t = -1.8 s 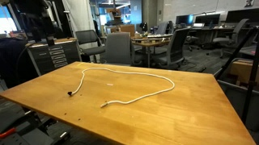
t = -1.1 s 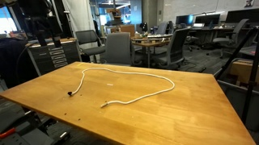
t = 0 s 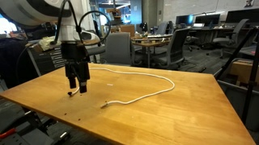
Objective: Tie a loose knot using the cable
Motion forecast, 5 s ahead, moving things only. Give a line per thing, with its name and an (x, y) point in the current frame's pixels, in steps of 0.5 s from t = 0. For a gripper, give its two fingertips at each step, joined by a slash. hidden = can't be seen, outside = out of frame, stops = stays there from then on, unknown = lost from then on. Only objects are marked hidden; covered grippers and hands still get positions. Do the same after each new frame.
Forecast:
white cable with black plug: (124, 85) (124, 85) (124, 85) (124, 85) (124, 85) (124, 85) (124, 85) (123, 83) (116, 80) (110, 79) (106, 79)
gripper: (84, 91)/(74, 88) (92, 108)/(87, 99) (104, 98)/(102, 90) (109, 111)/(108, 102) (106, 110)/(108, 100) (103, 111)/(105, 103) (103, 111)/(104, 109) (105, 101)/(105, 100) (91, 71)/(91, 71) (74, 72)/(73, 72) (75, 68)/(75, 68)

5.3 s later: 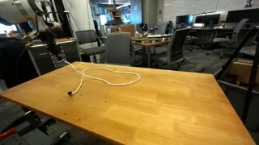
gripper: (62, 59)/(61, 60) (58, 62)/(55, 62) (64, 65)/(59, 66) (79, 79)/(71, 81) (82, 91)/(74, 90) (78, 95)/(74, 93) (75, 94)/(75, 94) (87, 75)/(87, 74) (92, 45)/(91, 45) (81, 58)/(81, 58) (102, 62)/(102, 63)

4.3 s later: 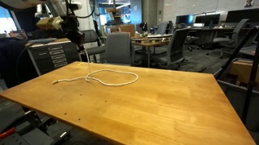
white cable with black plug: (99, 74) (99, 75) (100, 77) (100, 78) stops
gripper: (83, 50)/(83, 50) (95, 60)/(95, 61) (107, 71)/(106, 71) (113, 77)/(112, 77) (117, 75)/(117, 75) (119, 74)/(117, 75) (128, 58)/(120, 62) (128, 59)/(116, 63) (124, 73)/(113, 74) (124, 75)/(112, 75) (139, 76)/(125, 76)

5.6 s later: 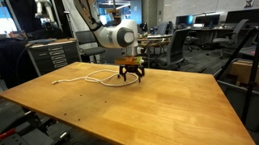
gripper: (139, 82)/(126, 81) (137, 84)/(129, 83) (134, 83)/(133, 83) (128, 71)/(128, 71) (122, 62)/(119, 62) (126, 67)/(117, 66) (134, 76)/(122, 75) (133, 81)/(126, 80) (132, 80)/(128, 79) (130, 80)/(128, 79) (130, 79)/(130, 79)

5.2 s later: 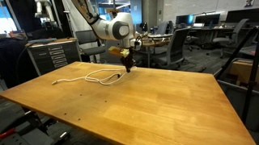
white cable with black plug: (101, 76) (95, 74) (92, 74) (92, 75) (92, 75) (92, 75) (92, 75) (92, 75) (97, 71) (106, 66) (115, 60)
gripper: (129, 73)/(129, 73) (111, 56)/(110, 56) (104, 67)/(101, 66) (127, 67)/(118, 66) (135, 68)/(124, 68) (132, 71)/(121, 72) (127, 76)/(116, 76) (123, 77)/(119, 77) (125, 70)/(124, 70) (133, 42)/(131, 42) (143, 9)/(142, 8)

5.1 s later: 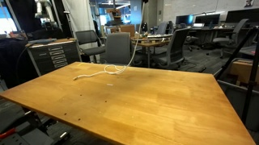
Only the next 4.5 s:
white cable with black plug: (117, 58) (125, 62) (128, 70) (129, 72) (130, 75) stops
gripper: (147, 3)/(145, 2) (158, 22)/(157, 21) (158, 57)/(157, 56) (162, 60)/(160, 59) (155, 60)/(148, 61) (142, 62)/(129, 63) (113, 72)/(103, 68) (114, 75)/(104, 72) (108, 71)/(99, 70) (105, 72)/(97, 70)

